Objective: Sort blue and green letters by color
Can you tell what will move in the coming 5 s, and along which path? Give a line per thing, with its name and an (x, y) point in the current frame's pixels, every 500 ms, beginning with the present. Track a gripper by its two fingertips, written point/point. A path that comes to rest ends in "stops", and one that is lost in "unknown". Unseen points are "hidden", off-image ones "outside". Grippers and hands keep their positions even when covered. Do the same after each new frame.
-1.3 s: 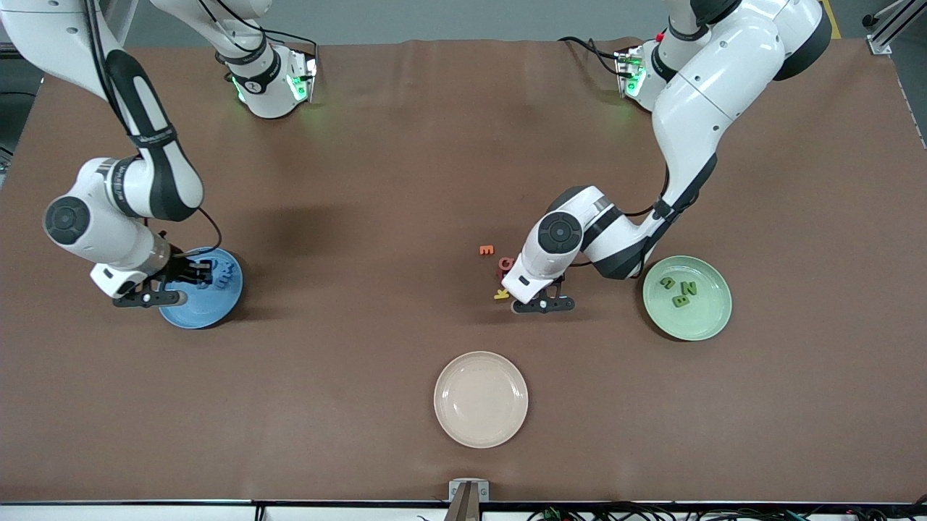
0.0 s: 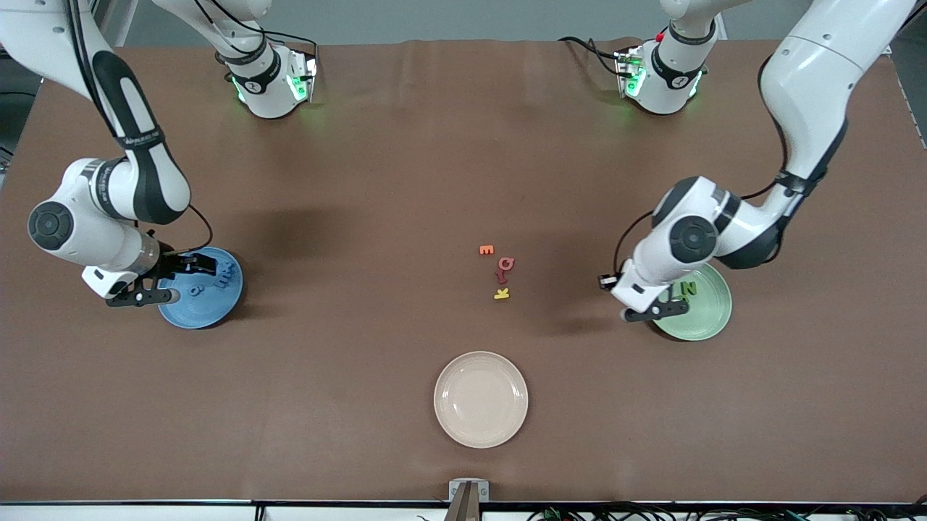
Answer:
robot's left gripper: (611, 288)/(622, 286) (669, 299)/(680, 297) (705, 304)/(717, 302) (703, 309)/(714, 307) (701, 312)/(712, 310) (697, 313)/(717, 311) (698, 314)/(720, 312) (692, 310)/(726, 311) (709, 289)/(745, 293) (773, 234)/(823, 235) (837, 205)/(895, 202)
robot's right gripper: (172, 275)/(210, 272) (183, 236)/(227, 235) (109, 211)/(165, 208) (50, 195)/(110, 195) (44, 197)/(105, 196) (51, 188)/(110, 187) (37, 172)/(99, 171) (32, 150)/(94, 150) (23, 124)/(86, 124) (39, 127)/(99, 125) (32, 143)/(93, 140)

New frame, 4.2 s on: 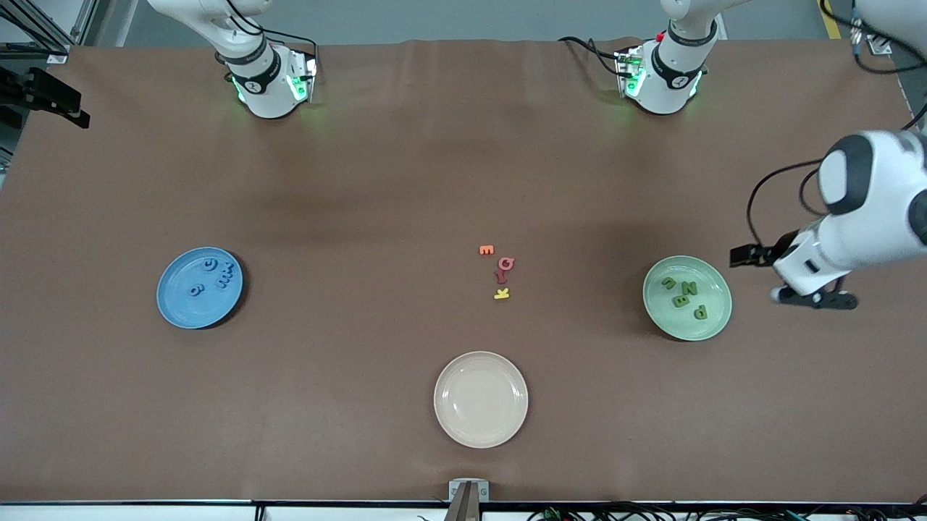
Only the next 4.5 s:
robot's left gripper: (735, 262)/(778, 266) (811, 213)/(864, 212) (852, 212)/(911, 210) (864, 234)/(922, 232) (858, 232)/(917, 230) (849, 217)/(907, 215) (843, 203)/(899, 202) (844, 206)/(901, 205) (834, 193)/(895, 194) (824, 186)/(883, 184)
robot's right gripper: (25, 124)/(88, 123) (37, 135)/(97, 132) (38, 152)/(99, 149) stops

